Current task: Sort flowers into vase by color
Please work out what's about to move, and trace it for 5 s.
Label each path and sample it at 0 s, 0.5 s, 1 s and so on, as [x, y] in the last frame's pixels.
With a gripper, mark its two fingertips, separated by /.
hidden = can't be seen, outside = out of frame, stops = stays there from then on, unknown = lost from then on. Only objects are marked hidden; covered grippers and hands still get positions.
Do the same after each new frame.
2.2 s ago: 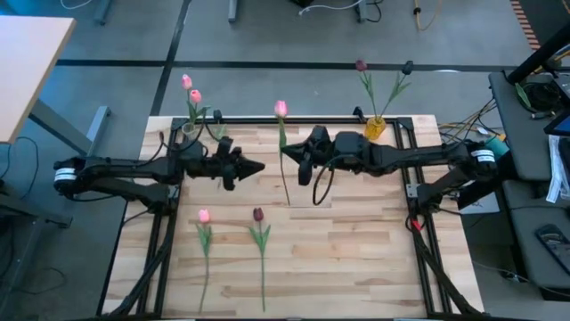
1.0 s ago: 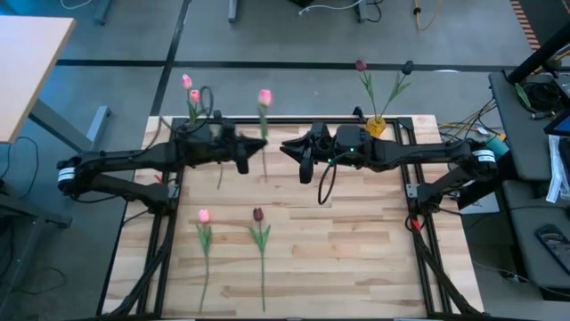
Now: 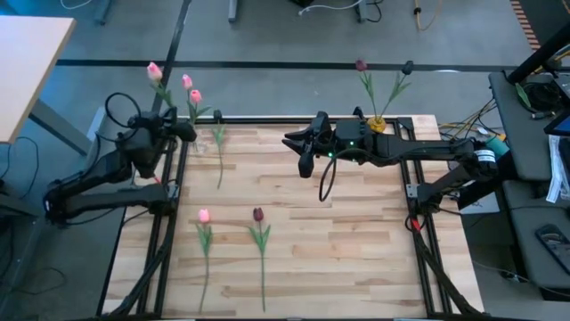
pink tulip: [173, 101] [171, 101] [175, 105] [181, 111] [184, 125] [191, 139] hidden hidden hidden hidden [196, 138]
robot's left gripper: [175, 107]/[175, 107] [174, 102]/[174, 102] [177, 103]/[177, 103] [182, 111]/[187, 112] [171, 117]/[180, 119] [158, 114]/[167, 117] [171, 108]/[178, 112] [221, 121]/[225, 126] [249, 148]/[252, 151] [242, 167]/[244, 168] [229, 161]/[237, 163]
robot's right gripper: [284, 139]/[286, 136] [284, 139]/[286, 136] [284, 139]/[286, 136] [284, 139]/[286, 136] [285, 138]/[286, 135] [285, 137]/[286, 134] [288, 136]/[290, 133] [299, 136]/[301, 133] [304, 143]/[305, 139] [314, 139]/[315, 135] [321, 143]/[322, 139]

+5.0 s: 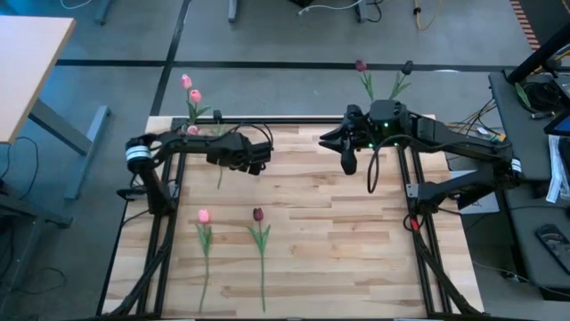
black tulip: [220, 148] [220, 148] [220, 148] [221, 148] [223, 147] [247, 154] [287, 150] [306, 145] [303, 129] [303, 130] [319, 123]
robot's left gripper: [230, 161]/[237, 164] [221, 153]/[230, 156] [215, 148]/[223, 151] [218, 148]/[224, 150] [222, 148]/[223, 148] [245, 155]/[245, 155] [287, 151]/[287, 151] [309, 149]/[309, 149] [303, 138]/[303, 138] [303, 142]/[303, 142] [302, 144]/[302, 145]
robot's right gripper: [320, 142]/[321, 139] [327, 142]/[328, 139] [334, 144]/[335, 140] [340, 144]/[340, 140] [346, 145]/[347, 141] [349, 144]/[350, 140] [348, 157]/[348, 154] [343, 159]/[343, 157] [317, 135]/[318, 129] [301, 131]/[303, 125] [304, 127]/[304, 126]

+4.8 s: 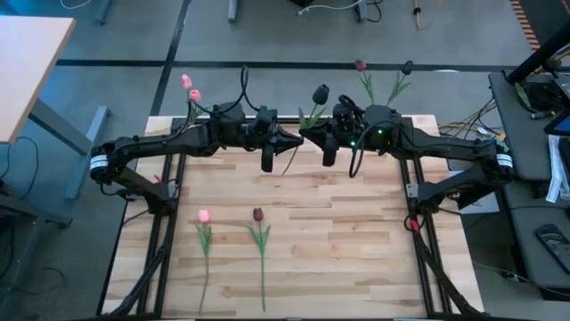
black tulip: [305, 130] [342, 113] [373, 98] [378, 95] [382, 95] [385, 95] [385, 101] [383, 106] [381, 108] [369, 109] [362, 110]
robot's left gripper: [303, 143]/[303, 143] [299, 146]/[299, 150] [291, 140]/[291, 144] [270, 134]/[270, 137] [267, 133]/[268, 136] [267, 133]/[268, 136] [267, 135]/[268, 138] [266, 137]/[268, 140] [264, 137]/[265, 141] [259, 136]/[260, 139] [255, 141]/[256, 144]
robot's right gripper: [301, 128]/[302, 127] [327, 112]/[327, 112] [372, 88]/[372, 87] [380, 83]/[380, 83] [386, 82]/[386, 82] [387, 86]/[388, 86] [388, 90]/[389, 89] [385, 91]/[392, 90] [384, 98]/[395, 97] [388, 96]/[400, 92] [380, 108]/[382, 107]

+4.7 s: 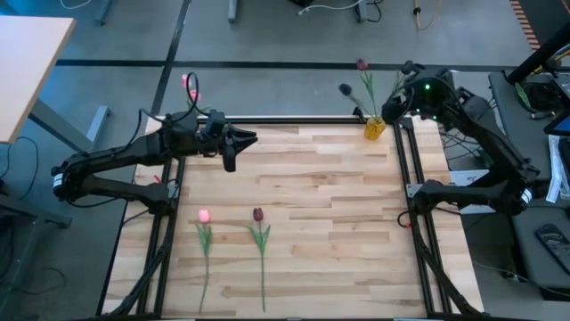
pink tulip: [206, 258] [206, 258] [206, 258] [206, 258] [206, 258] [210, 257] [215, 256] [204, 195] [193, 134] [164, 105] [141, 90]
robot's left gripper: [256, 136]/[257, 139] [253, 159]/[254, 161] [243, 223]/[243, 223] [216, 234]/[217, 234] [202, 235]/[208, 234] [201, 234]/[206, 233] [217, 233]/[217, 233] [237, 201]/[237, 201] [195, 121]/[195, 121] [148, 77]/[148, 77] [128, 74]/[128, 74]
robot's right gripper: [390, 99]/[401, 94] [378, 109]/[379, 108] [374, 112]/[375, 112] [372, 115]/[373, 115] [372, 115]/[372, 115] [372, 114]/[372, 114] [371, 111]/[371, 111] [370, 109]/[370, 108] [370, 109]/[370, 108] [370, 107]/[370, 107] [368, 101]/[368, 101]

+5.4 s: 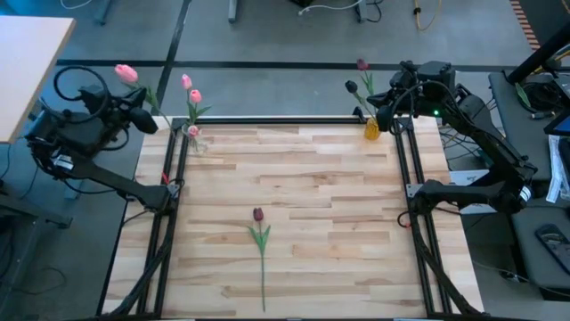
pink tulip: [154, 102] [187, 124] [199, 98] [181, 75] [175, 93] [175, 105] [177, 114] [183, 121] [192, 123] [194, 123] hidden
robot's left gripper: [146, 88]/[146, 88] [187, 116]/[187, 116] [219, 107]/[219, 107] [177, 61]/[177, 61] [168, 76]/[168, 76] [167, 90]/[167, 90] [171, 100]/[171, 100] [174, 110]/[175, 110] [162, 114]/[170, 117] [176, 118]/[181, 121] [188, 111]/[192, 115]

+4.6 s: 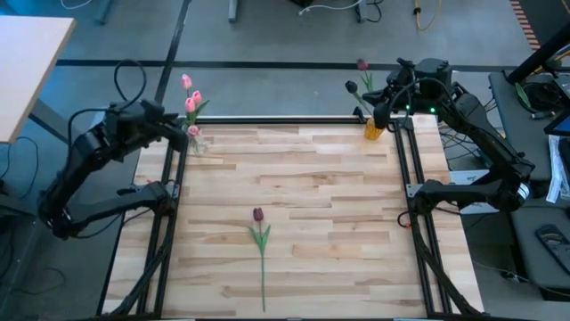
dark red tulip: [262, 257] [262, 257] [262, 257] [262, 257] [262, 257] [262, 257] [262, 257] [262, 257] [263, 253] [296, 204] [312, 159]
robot's left gripper: [179, 117]/[183, 120] [193, 111]/[198, 115] [231, 124]/[234, 128] [251, 173]/[254, 178] [270, 219]/[271, 219] [265, 235]/[268, 236] [259, 228]/[266, 229] [258, 224]/[264, 224] [263, 223]/[264, 223] [293, 183]/[293, 183] [326, 114]/[326, 114]
robot's right gripper: [363, 97]/[363, 97] [361, 98]/[361, 98] [361, 102]/[361, 102] [359, 106]/[359, 106] [359, 107]/[359, 107] [359, 108]/[359, 108] [358, 113]/[358, 113] [357, 117]/[358, 117] [359, 117]/[359, 117] [371, 115]/[371, 115] [382, 105]/[382, 105]

